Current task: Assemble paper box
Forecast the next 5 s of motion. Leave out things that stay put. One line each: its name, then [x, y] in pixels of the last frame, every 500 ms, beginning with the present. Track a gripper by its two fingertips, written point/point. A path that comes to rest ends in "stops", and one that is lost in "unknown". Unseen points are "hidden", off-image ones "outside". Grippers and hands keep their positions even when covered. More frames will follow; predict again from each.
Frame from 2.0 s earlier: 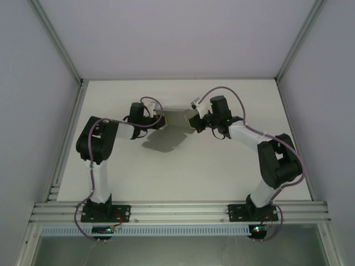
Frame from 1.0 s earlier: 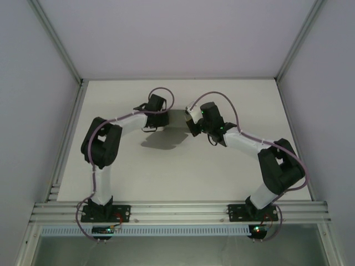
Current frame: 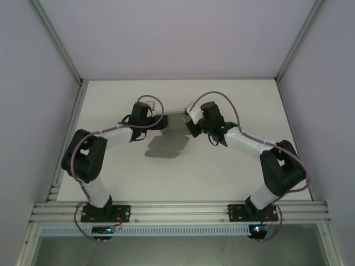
grey paper box: [169, 134] [169, 134] [171, 132] [172, 130] [170, 132] [169, 134] [170, 130] [170, 127] [171, 124] stops
robot's left gripper: [151, 118]/[165, 118] [155, 121]/[162, 120] [162, 119]/[162, 119] [159, 117]/[159, 116] [156, 118]/[157, 118] [155, 119]/[156, 119] [153, 119]/[154, 119] [152, 121]/[153, 121] [152, 120]/[153, 120] [152, 118]/[153, 118] [154, 113]/[155, 113]
robot's right gripper: [186, 122]/[187, 121] [186, 122]/[187, 121] [188, 122]/[190, 120] [196, 103]/[214, 96] [183, 107]/[200, 97] [182, 112]/[198, 103] [186, 109]/[189, 101] [185, 109]/[186, 107] [177, 108]/[178, 108] [168, 107]/[170, 106] [184, 110]/[199, 106]

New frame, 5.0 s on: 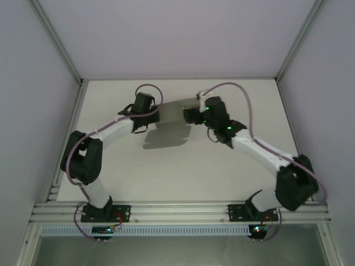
robot's right gripper: [185, 109]/[200, 105] [200, 121]/[218, 118] [196, 121]/[214, 118] [189, 117]/[205, 113] [183, 118]/[201, 111] [193, 113]/[211, 107] [201, 111]/[213, 106] [199, 112]/[204, 111] [200, 113]/[201, 113] [201, 112]/[201, 112] [199, 107]/[200, 107]

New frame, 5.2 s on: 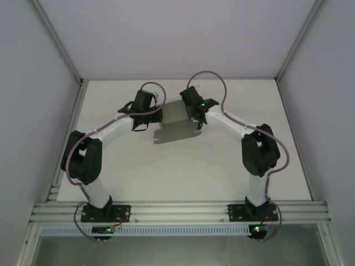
grey paper box: [177, 121] [176, 124] [177, 126] [175, 128] [173, 128] [173, 127] [175, 128] [176, 129] [176, 129] [179, 130] [182, 130]
robot's left gripper: [160, 113]/[161, 113] [162, 112]/[162, 112] [163, 114]/[163, 114] [163, 113]/[164, 113] [162, 113]/[163, 113] [160, 112]/[160, 112] [161, 119]/[161, 119] [161, 118]/[162, 118] [161, 118]/[162, 118] [163, 119]/[163, 119] [167, 119]/[168, 119]
robot's right gripper: [198, 107]/[199, 107] [193, 112]/[202, 109] [220, 105]/[240, 102] [209, 115]/[216, 114] [194, 118]/[198, 116] [185, 118]/[190, 116] [184, 122]/[189, 121] [182, 121]/[190, 119] [183, 120]/[189, 119] [189, 119]/[192, 118] [195, 118]/[197, 118]

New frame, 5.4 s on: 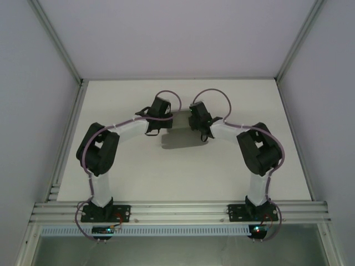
robot's right gripper: [195, 118]/[198, 117] [193, 116]/[199, 115] [195, 119]/[197, 119] [198, 117]/[199, 117] [199, 117]/[200, 117] [196, 118]/[202, 117] [193, 119]/[204, 118] [194, 123]/[201, 123] [197, 119]/[198, 119] [202, 119]/[203, 119] [200, 121]/[205, 122]

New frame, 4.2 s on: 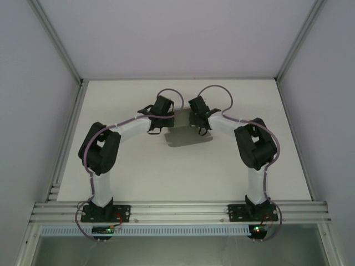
grey paper box: [186, 127] [191, 129] [187, 131] [180, 131] [173, 134] [165, 144] [165, 145] [169, 142] stops
robot's left gripper: [168, 117]/[169, 117] [172, 118]/[172, 118] [170, 118]/[171, 118] [167, 118]/[167, 118] [159, 111]/[159, 112] [166, 132]/[166, 132] [171, 132]/[171, 135] [174, 120]/[176, 134] [164, 102]/[175, 118] [121, 110]/[140, 110] [121, 125]/[138, 122]
robot's right gripper: [198, 118]/[199, 118] [202, 119]/[203, 119] [198, 122]/[206, 123] [192, 114]/[207, 113] [212, 103]/[229, 104] [216, 117]/[234, 119] [218, 118]/[235, 120] [216, 119]/[234, 120] [210, 122]/[226, 120] [170, 123]/[175, 112] [170, 132]/[171, 123]

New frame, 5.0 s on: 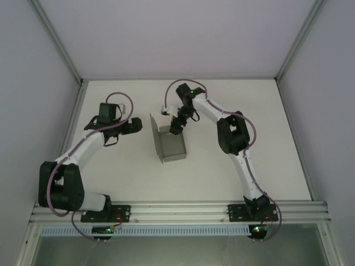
grey paper box: [169, 141] [173, 129] [181, 125] [186, 125] [188, 124] [191, 120] [193, 117] [191, 118] [191, 119] [189, 122] [187, 126]
robot's left gripper: [121, 125]/[138, 122] [119, 124]/[136, 120] [122, 120]/[140, 117] [156, 105]/[168, 114] [172, 109]/[176, 116] [172, 112]/[172, 112] [172, 108]/[172, 108] [171, 109]/[171, 109] [171, 112]/[172, 113] [172, 114]/[172, 114] [171, 116]/[171, 117]
robot's right gripper: [170, 132]/[171, 123] [175, 128]/[177, 126] [201, 130]/[204, 129] [196, 128]/[212, 125] [215, 124]/[234, 126] [226, 123]/[243, 128] [212, 114]/[219, 116] [202, 121]/[211, 120] [222, 117]/[230, 119] [208, 120]/[212, 122] [198, 128]/[202, 128]

